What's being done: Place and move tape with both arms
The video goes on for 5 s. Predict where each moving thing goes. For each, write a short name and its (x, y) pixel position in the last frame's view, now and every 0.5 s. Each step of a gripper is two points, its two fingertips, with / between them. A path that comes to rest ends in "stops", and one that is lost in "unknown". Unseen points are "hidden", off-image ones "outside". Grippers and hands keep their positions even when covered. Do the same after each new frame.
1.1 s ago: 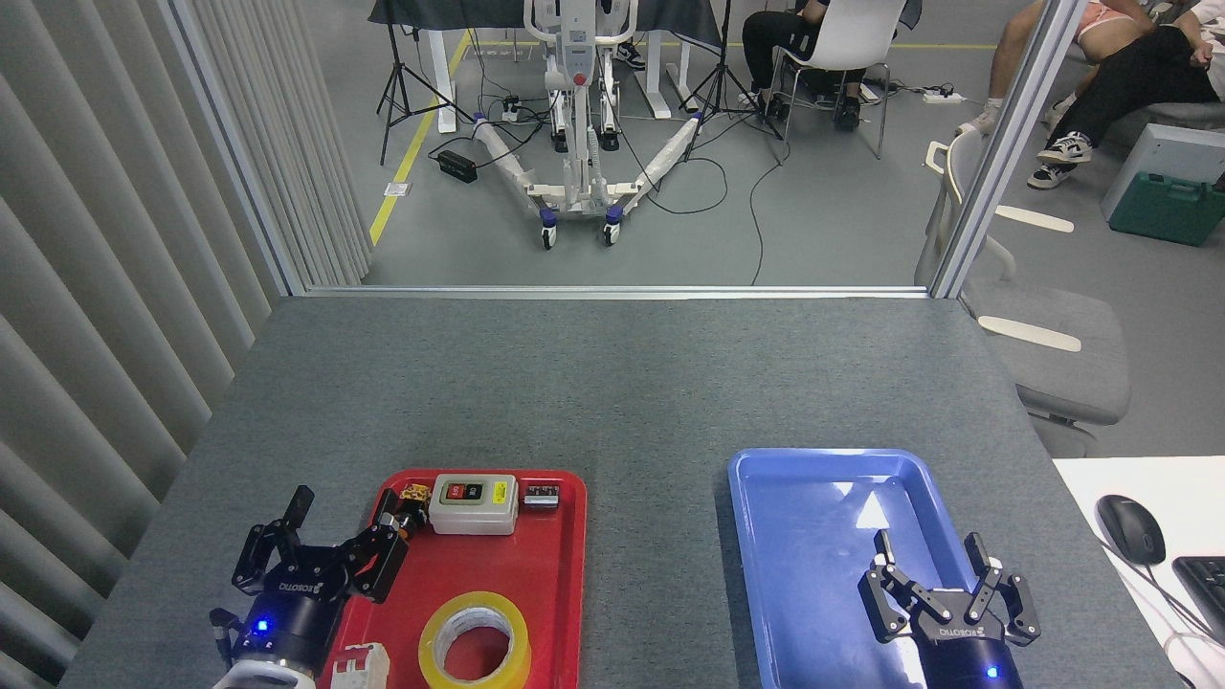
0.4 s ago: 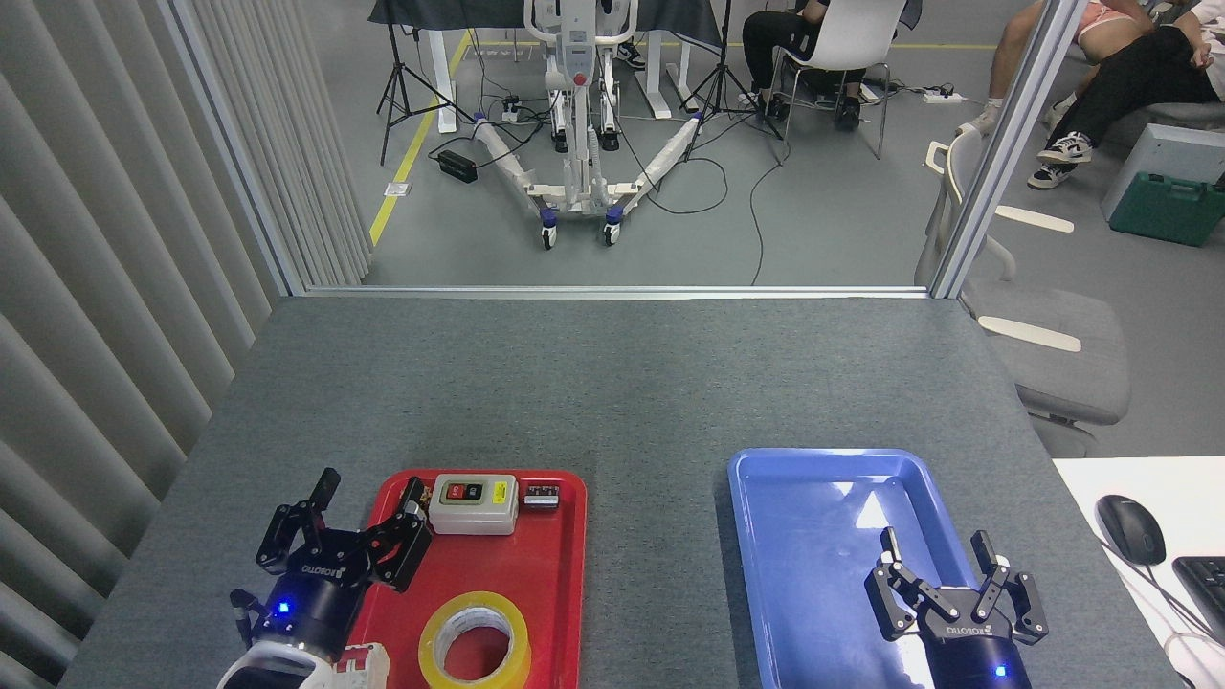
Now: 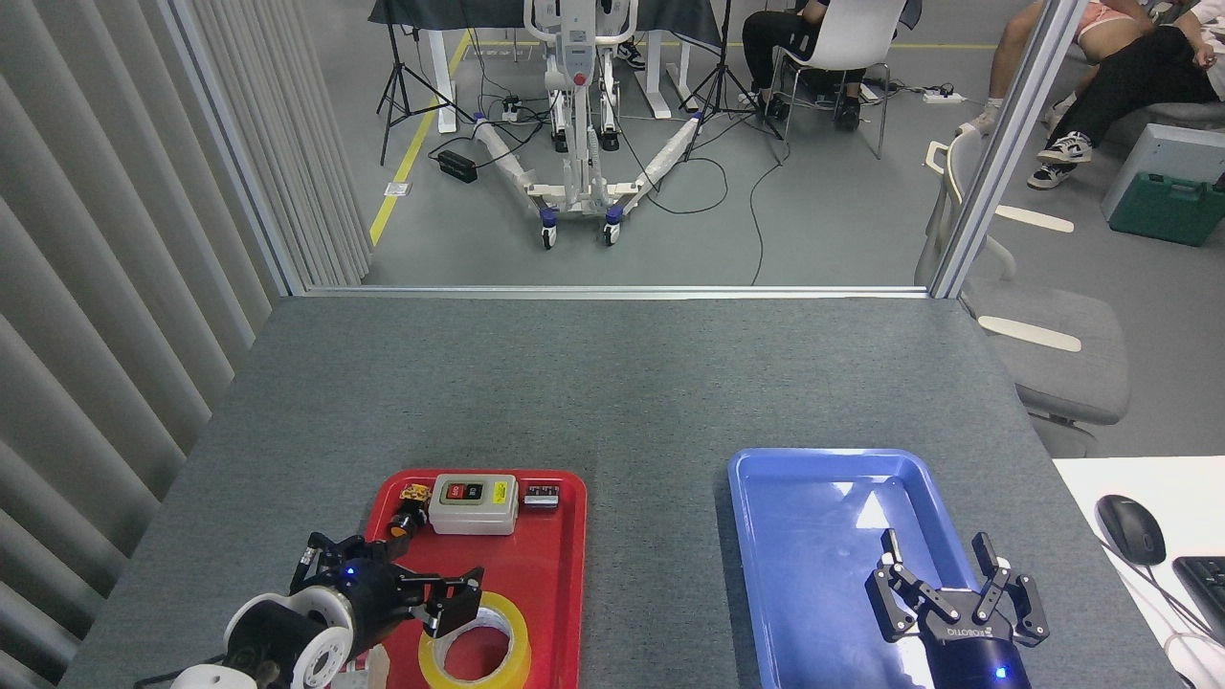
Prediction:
yellow tape roll: (475, 643) (475, 643) (475, 643) (517, 608) (613, 531) (678, 559) (682, 561) (688, 587) (712, 590) (841, 545) (910, 566)
robot's left gripper: (409, 541)/(477, 569) (407, 574)/(468, 612) (422, 593)/(463, 632) (473, 618)/(473, 618) (608, 515)/(608, 515) (664, 535)/(664, 535) (670, 536)/(670, 536) (667, 557)/(677, 567) (608, 510)/(631, 533) (421, 469)/(479, 469) (376, 486)/(451, 492)
robot's right gripper: (975, 532)/(890, 530) (976, 533)/(891, 530) (972, 533)/(888, 531) (969, 533)/(884, 531) (941, 529)/(860, 539) (831, 582)/(773, 642) (721, 589)/(667, 670) (634, 631)/(634, 631) (657, 623)/(657, 623) (795, 551)/(795, 551) (872, 582)/(862, 588)

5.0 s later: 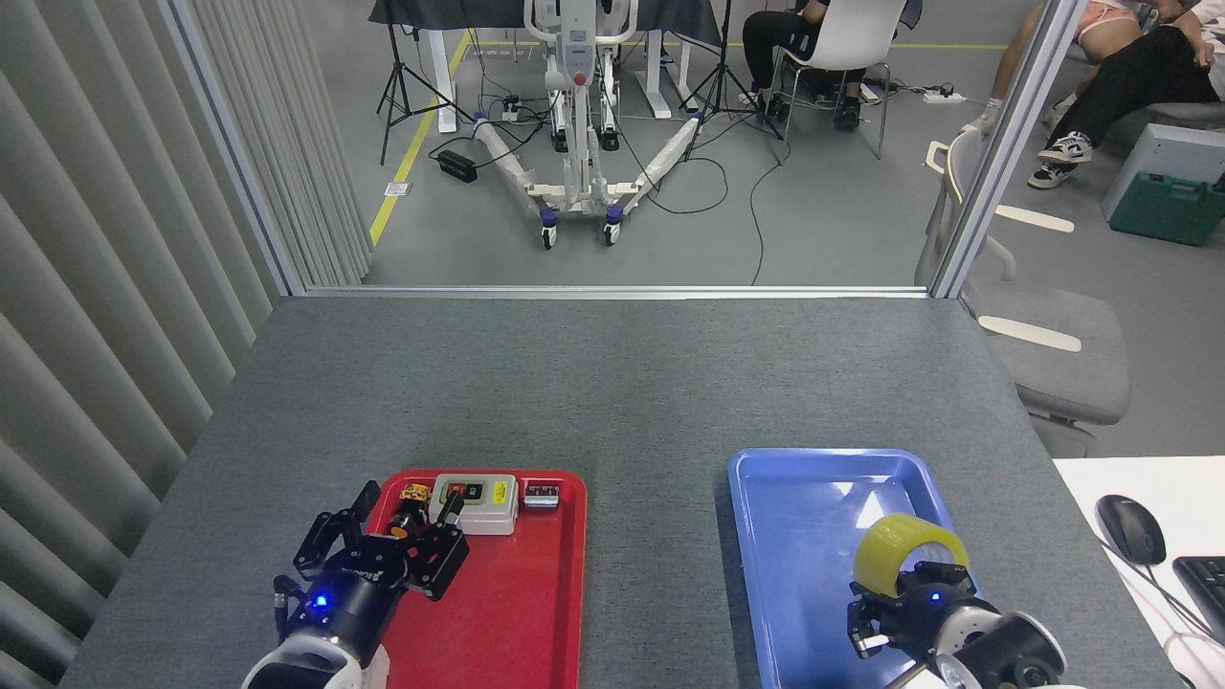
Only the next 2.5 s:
yellow tape roll: (911, 565) (896, 597) (892, 612) stops
robot's left gripper: (378, 483)/(454, 491) (348, 458)/(430, 470) (349, 464)/(431, 470) (311, 509)/(392, 510) (272, 514)/(352, 511) (261, 509)/(339, 505)
robot's right gripper: (868, 581)/(865, 583) (916, 571)/(844, 599) (951, 495)/(870, 500) (982, 500)/(899, 493) (979, 500)/(895, 493) (968, 501)/(885, 495)

